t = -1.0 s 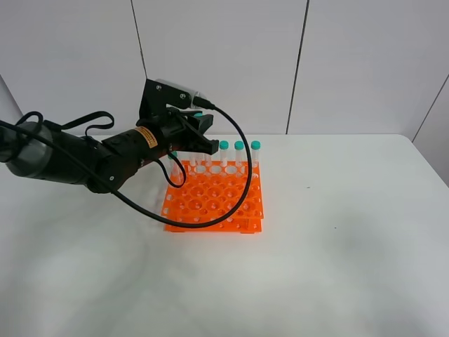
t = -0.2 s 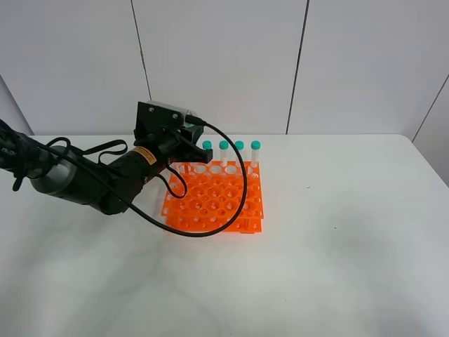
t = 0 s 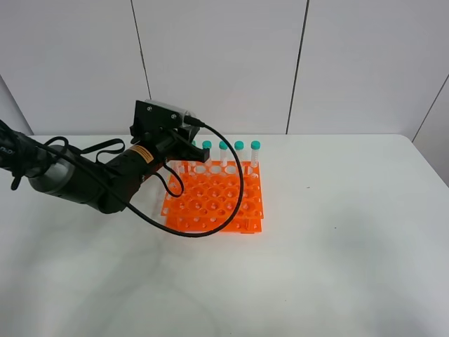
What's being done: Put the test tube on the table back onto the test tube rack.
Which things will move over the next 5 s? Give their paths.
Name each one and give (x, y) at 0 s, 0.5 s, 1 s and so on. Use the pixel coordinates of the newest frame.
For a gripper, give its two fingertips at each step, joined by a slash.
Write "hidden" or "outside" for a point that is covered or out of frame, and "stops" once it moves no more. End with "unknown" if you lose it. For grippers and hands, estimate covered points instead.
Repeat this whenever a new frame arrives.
clear test tube with green cap: (190, 146) (187, 149) (187, 155) (189, 163) (192, 170) (193, 171) (193, 175) stops
black robot gripper: (184, 128)/(196, 128) (181, 131)/(194, 131) (180, 137)/(193, 137) (182, 145)/(194, 144) (186, 150)/(198, 150) (187, 152)/(200, 152) (184, 153)/(204, 153) (180, 145)/(206, 145) (170, 132)/(196, 131) (121, 145)/(142, 145) (74, 160)/(93, 161)

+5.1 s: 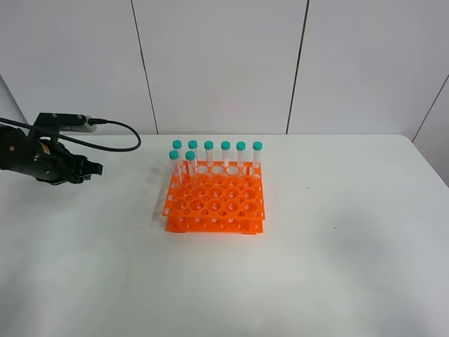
black robot gripper: (69, 162)/(88, 162) (34, 230)/(57, 236) (27, 260)/(39, 270) (17, 249)/(31, 260) outside outside outside outside outside outside outside

